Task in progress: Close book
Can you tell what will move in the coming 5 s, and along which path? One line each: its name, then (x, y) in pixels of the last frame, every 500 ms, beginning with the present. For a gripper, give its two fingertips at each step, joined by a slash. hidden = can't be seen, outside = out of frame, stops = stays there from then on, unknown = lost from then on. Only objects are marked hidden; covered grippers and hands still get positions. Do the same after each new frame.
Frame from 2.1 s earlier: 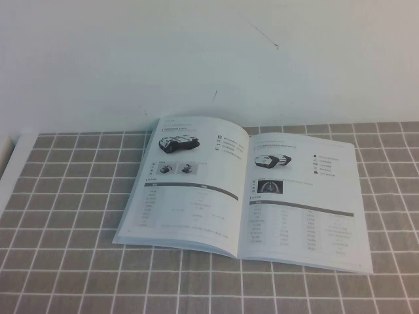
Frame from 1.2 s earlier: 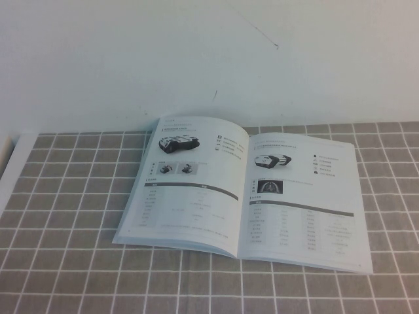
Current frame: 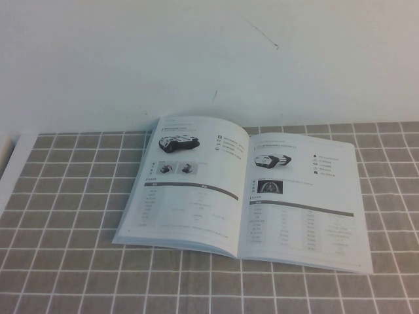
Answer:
left gripper: outside outside outside (56, 235)/(59, 245) (111, 204)/(113, 213) (126, 201)/(129, 209) (113, 165)/(113, 173) (98, 183)/(97, 190) (123, 184)/(122, 191) (127, 184)/(125, 191) (131, 186)/(129, 193)
right gripper: outside outside outside outside (345, 190)/(348, 200) (328, 205)/(330, 214) (326, 214)/(327, 222) stops

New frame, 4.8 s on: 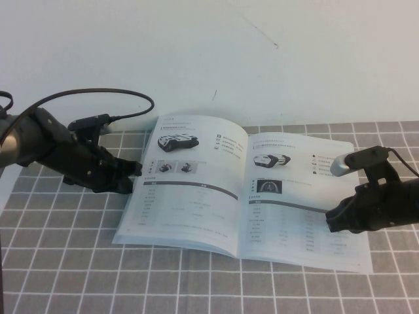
white printed booklet: (244, 194) (244, 194) (255, 188) (266, 182) (276, 177) (283, 179) (290, 182) (296, 186) (302, 193) (305, 199) (304, 201)
left gripper: (132, 184)/(130, 192) (130, 187)/(128, 194) (163, 171)/(162, 179) (196, 155)/(196, 163) (228, 140)/(229, 149) (254, 127)/(254, 136) (279, 113)/(279, 123) (284, 91)/(283, 101) (258, 56)/(256, 67) (201, 30)/(198, 41) (137, 22)/(134, 33)
right gripper: (326, 214)/(327, 222) (326, 214)/(327, 222) (325, 214)/(327, 222) (325, 215)/(326, 223) (325, 211)/(327, 219) (331, 190)/(332, 199) (337, 168)/(338, 178) (352, 144)/(353, 155) (380, 114)/(382, 125) (397, 97)/(399, 108) outside

